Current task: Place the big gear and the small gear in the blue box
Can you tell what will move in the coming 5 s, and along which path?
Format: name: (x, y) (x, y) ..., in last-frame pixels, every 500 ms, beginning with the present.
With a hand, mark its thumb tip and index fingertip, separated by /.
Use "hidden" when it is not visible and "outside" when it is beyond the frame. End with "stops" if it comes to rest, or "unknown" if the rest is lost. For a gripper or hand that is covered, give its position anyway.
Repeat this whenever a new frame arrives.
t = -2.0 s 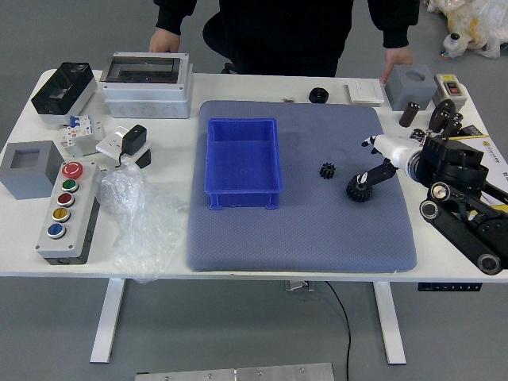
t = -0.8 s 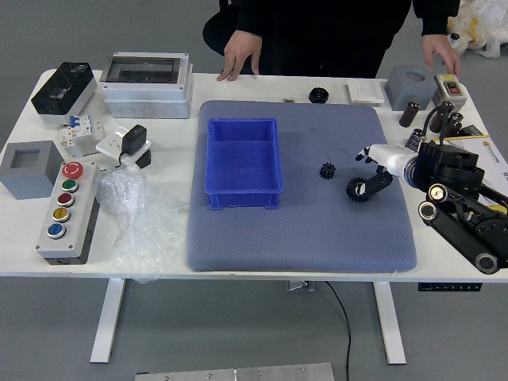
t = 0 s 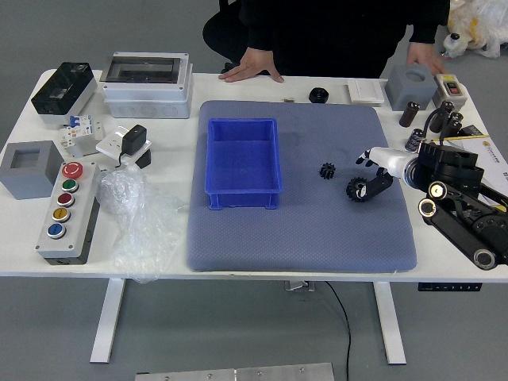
big black gear: (359, 189) (359, 189) (359, 189) (359, 189) (359, 189) (358, 191) (361, 183) (366, 164) (361, 147) (337, 138) (305, 131)
white and black robot hand: (358, 194)/(357, 162) (358, 197)/(358, 165) (356, 199)/(356, 168) (353, 202)/(355, 171) (351, 202)/(354, 171) (353, 201)/(356, 179) (356, 192)/(359, 171) (362, 174)/(365, 153) (357, 157)/(360, 135) (335, 150)/(334, 126) (303, 143)/(301, 118)
human hand on the left: (283, 81)/(227, 81) (275, 79)/(227, 82) (265, 77)/(226, 81) (266, 78)/(226, 82) (267, 78)/(226, 82) (267, 78)/(226, 82) (267, 78)/(226, 82) (272, 57)/(252, 62) outside outside outside

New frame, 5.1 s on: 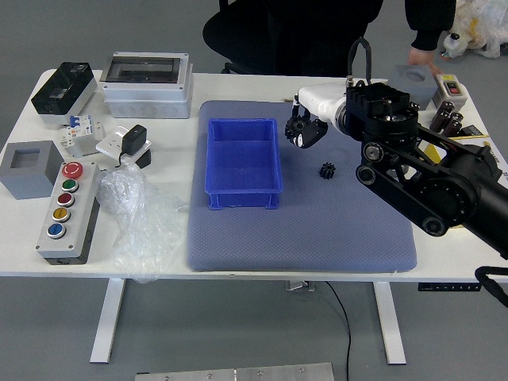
big black gear: (298, 129) (269, 140) (253, 149) (251, 150) (237, 166) (227, 177) stops
white and black robot hand: (296, 142)/(294, 117) (267, 152)/(265, 127) (251, 160)/(250, 137) (249, 161)/(249, 138) (250, 162)/(251, 136) (263, 158)/(268, 131) (290, 159)/(297, 132) (315, 162)/(321, 136) (336, 163)/(341, 138) (344, 167)/(352, 144) (337, 167)/(343, 147)

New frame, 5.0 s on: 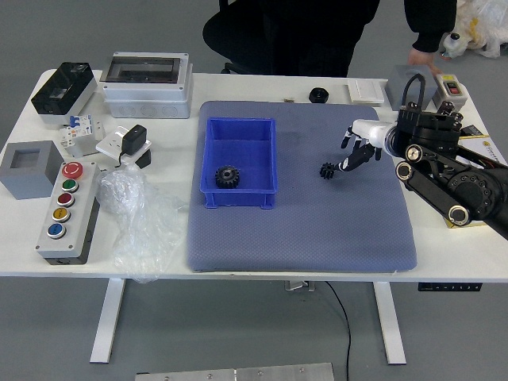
white and black robot hand: (337, 167)/(343, 147) (329, 164)/(332, 147) (323, 164)/(326, 147) (323, 167)/(326, 151) (323, 169)/(326, 153) (323, 170)/(326, 155) (325, 173)/(326, 158) (325, 173)/(326, 158) (325, 175)/(325, 160) (325, 176)/(325, 161) (329, 178)/(326, 164)

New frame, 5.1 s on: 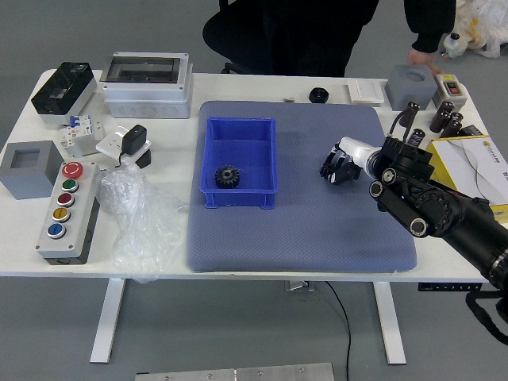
small black gear: (327, 171) (328, 169) (332, 163) (339, 152) (341, 132) (314, 117) (271, 133) (248, 143) (243, 142) (243, 149) (248, 164)
white and black robot hand: (329, 179)/(326, 164) (330, 177)/(327, 162) (334, 172)/(331, 156) (341, 162)/(337, 145) (344, 144)/(340, 125) (317, 130)/(314, 109) (275, 147)/(270, 125) (254, 157)/(247, 134) (249, 156)/(242, 133) (247, 154)/(244, 132) (248, 153)/(248, 132)

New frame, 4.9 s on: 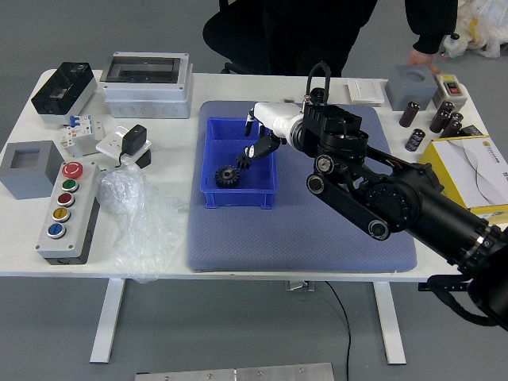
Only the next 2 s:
small black gear: (244, 161) (263, 171) stops
white and black robot hand: (247, 153)/(247, 133) (253, 151)/(254, 126) (268, 141)/(271, 116) (289, 130)/(298, 109) (312, 122)/(321, 107)

